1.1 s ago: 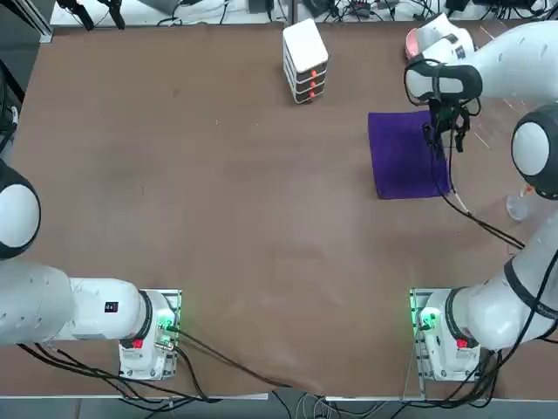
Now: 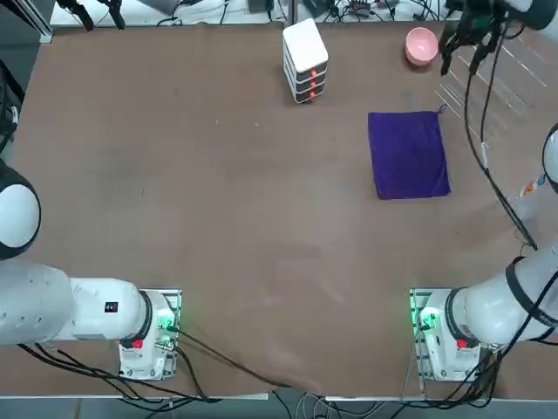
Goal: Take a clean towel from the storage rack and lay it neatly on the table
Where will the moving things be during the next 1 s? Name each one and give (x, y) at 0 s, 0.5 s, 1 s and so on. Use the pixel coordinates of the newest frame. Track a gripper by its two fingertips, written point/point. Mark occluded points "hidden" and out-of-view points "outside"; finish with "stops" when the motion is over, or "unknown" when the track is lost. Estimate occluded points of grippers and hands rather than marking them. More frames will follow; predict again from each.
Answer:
right gripper: (443, 74)/(472, 73) (465, 38)/(495, 37) (479, 27)/(510, 26)

